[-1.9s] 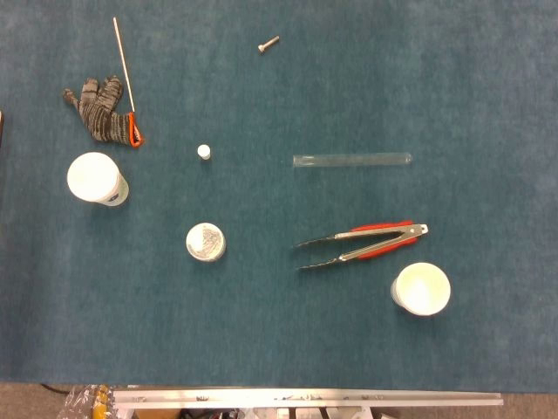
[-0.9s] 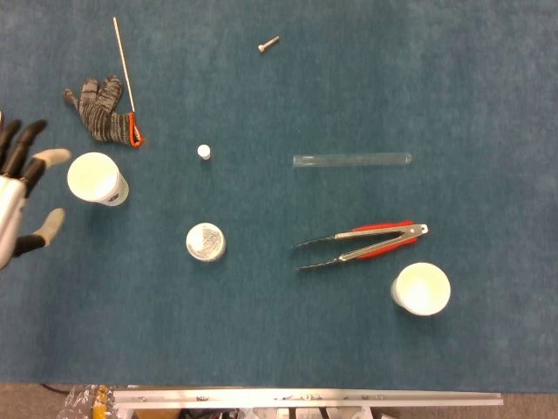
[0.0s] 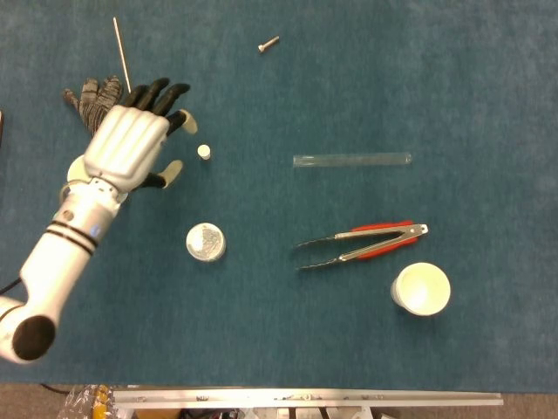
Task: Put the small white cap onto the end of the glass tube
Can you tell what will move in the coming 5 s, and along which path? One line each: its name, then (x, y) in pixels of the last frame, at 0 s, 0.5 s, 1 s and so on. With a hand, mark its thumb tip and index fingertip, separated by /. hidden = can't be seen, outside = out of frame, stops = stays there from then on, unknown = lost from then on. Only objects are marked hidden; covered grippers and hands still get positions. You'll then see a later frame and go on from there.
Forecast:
small white cap: (204, 152) (204, 152) (204, 152) (204, 152) (204, 152) (204, 152) (206, 153) (205, 153) (188, 152) (172, 160) (166, 167)
left robot hand: (179, 162)/(194, 131) (189, 148)/(199, 127) (197, 161)/(202, 138) (201, 160)/(208, 142) (201, 158)/(207, 143) (202, 160)/(208, 145) (205, 161)/(209, 147) (204, 161)/(209, 147) (187, 161)/(193, 146) (172, 169)/(178, 153) (166, 177)/(172, 160)
right robot hand: outside outside outside outside outside outside outside outside (507, 175)/(498, 148) (445, 166)/(436, 147) (382, 166)/(374, 149)

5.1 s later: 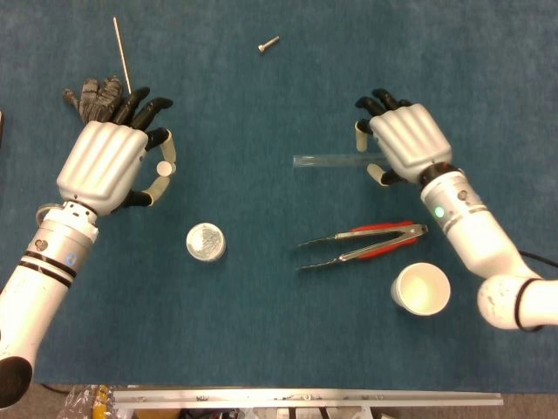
small white cap: (166, 168) (171, 174) (172, 176) (170, 176) (167, 176) (174, 157) (201, 148) (219, 138) (226, 136) (231, 135) (232, 134)
clear glass tube: (352, 160) (352, 160) (352, 160) (353, 160) (356, 155) (350, 142) (328, 146) (302, 152) (289, 150) (282, 147) (278, 147)
left robot hand: (165, 178)/(171, 161) (169, 184)/(176, 167) (171, 184)/(177, 169) (168, 185)/(175, 169) (167, 185)/(173, 169) (172, 167)/(177, 150) (199, 158)/(205, 140) (216, 149)/(223, 130) (223, 146)/(229, 127) (228, 145)/(234, 126) (230, 144)/(235, 126)
right robot hand: (370, 167)/(362, 149) (365, 168)/(357, 151) (356, 168)/(349, 151) (349, 168)/(343, 153) (352, 161)/(346, 149) (346, 149)/(339, 136) (326, 152)/(318, 138) (303, 159)/(294, 144) (291, 158)/(283, 143) (283, 156)/(276, 141) (280, 155)/(272, 140)

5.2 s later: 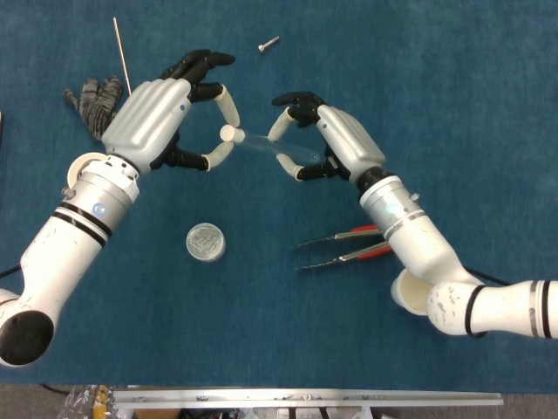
small white cap: (232, 134) (236, 136) (235, 139) (240, 151) (250, 169) (271, 179) (270, 185) (267, 187) stops
clear glass tube: (277, 147) (274, 146) (273, 145) (286, 149) (306, 157) (325, 164) (321, 168) (318, 165) (317, 161) stops
left robot hand: (230, 143)/(235, 126) (234, 145)/(239, 128) (238, 148)/(242, 131) (226, 148)/(235, 113) (204, 148)/(222, 79) (166, 137)/(184, 68) (148, 136)/(163, 67) (124, 134)/(137, 66) (86, 136)/(98, 70) (44, 169)/(45, 107) (26, 184)/(20, 125)
right robot hand: (279, 155)/(271, 140) (276, 154)/(268, 139) (274, 153)/(266, 138) (286, 157)/(277, 143) (307, 163)/(297, 151) (328, 170)/(319, 159) (327, 175)/(317, 159) (352, 167)/(337, 139) (430, 147)/(417, 111) (540, 154)/(531, 121) outside

